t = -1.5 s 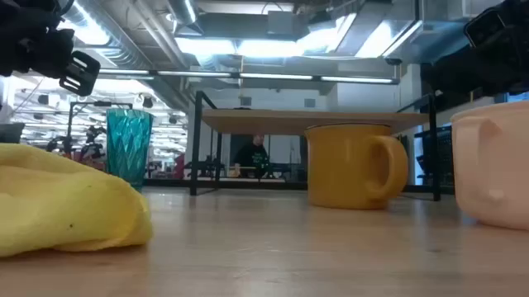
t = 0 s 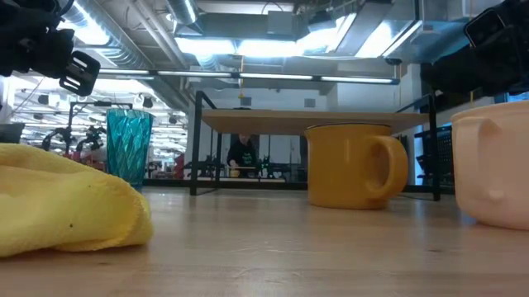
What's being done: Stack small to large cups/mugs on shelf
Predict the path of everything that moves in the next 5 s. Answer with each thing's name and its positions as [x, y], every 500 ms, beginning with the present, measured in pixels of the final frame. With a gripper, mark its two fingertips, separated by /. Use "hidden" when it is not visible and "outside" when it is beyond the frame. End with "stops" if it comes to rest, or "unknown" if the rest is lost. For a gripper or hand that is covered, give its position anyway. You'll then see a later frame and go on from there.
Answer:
robot's right gripper: [436, 61]/[419, 73] [436, 61]/[419, 73] [410, 39]/[404, 61] outside/[407, 8] outside [426, 10]/[427, 26] [527, 14]/outside [519, 100]/[527, 113] [487, 94]/[501, 105] [497, 101]/[514, 107] outside

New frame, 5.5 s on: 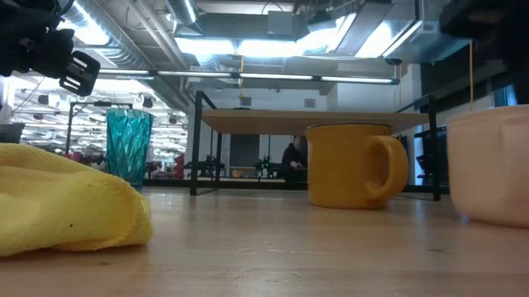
pale pink mug: [507, 166] [488, 123] [469, 79] [431, 35] [388, 57] [367, 88] [369, 90] stops
robot's right gripper: [527, 126]/outside [511, 152]/outside [524, 140]/[527, 140] [437, 33]/[438, 34] [401, 53]/[402, 53] [375, 84]/[375, 84] [379, 88]/[380, 88] [375, 88]/[379, 89] [365, 72]/[373, 74] outside outside

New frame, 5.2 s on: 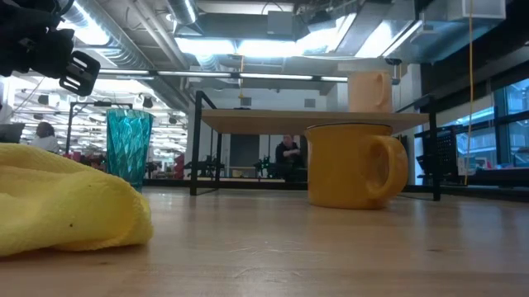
mustard yellow mug: [355, 166] [355, 166] [355, 166] [355, 166] [356, 164] [348, 152] [331, 97] [315, 38] [298, 44] [305, 54] [296, 65]
robot's right gripper: outside/[422, 8] [421, 66]/[443, 75] [372, 91]/[397, 99] [383, 136]/[410, 145] [372, 152]/[397, 162] [376, 154]/[380, 156] [344, 100]/[347, 102] [328, 21]/[331, 22] [322, 44]/[325, 45] [327, 50]/[330, 50] [314, 68]/[317, 69]

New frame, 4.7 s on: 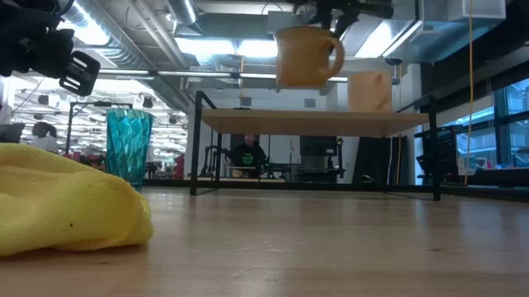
mustard yellow mug: [307, 57] [288, 71] [295, 76] [301, 80] [304, 83] [305, 85] [305, 85] [305, 85] [306, 86] [305, 86] [301, 86]
robot's right gripper: [323, 51]/[325, 52] [311, 66]/[314, 66] [323, 69]/[326, 69] [325, 73]/[327, 74] [323, 74]/[330, 74] [323, 73]/[330, 74] [323, 73]/[330, 73] [323, 73]/[330, 74] [321, 73]/[332, 74] [322, 66]/[335, 67] [305, 53]/[318, 56]

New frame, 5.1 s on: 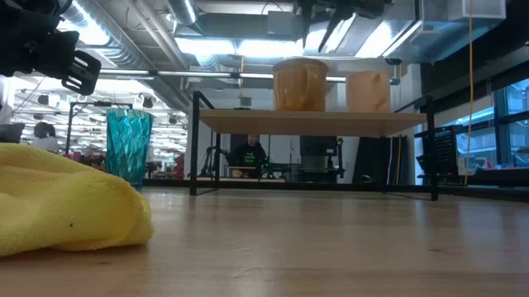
robot's right gripper: [303, 47]/[316, 51] [267, 21]/[279, 29] [247, 26]/[248, 27] [221, 26]/[221, 26] outside [250, 46]/[250, 46] [259, 42]/[259, 42] [260, 35]/[260, 35] [247, 36]/[247, 36] outside [278, 26]/[279, 26]

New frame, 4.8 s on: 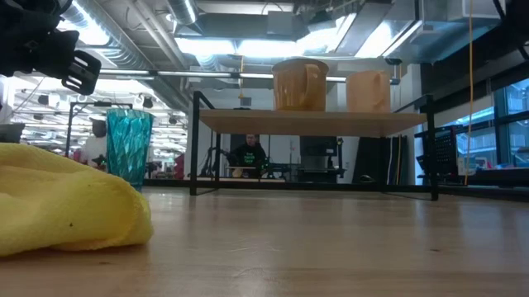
robot's right gripper: [257, 3]/[258, 3] [286, 40]/[286, 40] [293, 48]/[294, 48] [294, 53]/[295, 54] [294, 54]/[295, 55] [283, 51]/[287, 54] [301, 60]/[306, 60] [303, 64]/[307, 66] [296, 62]/[300, 68] [308, 65]/[310, 71] [298, 77]/[300, 83]

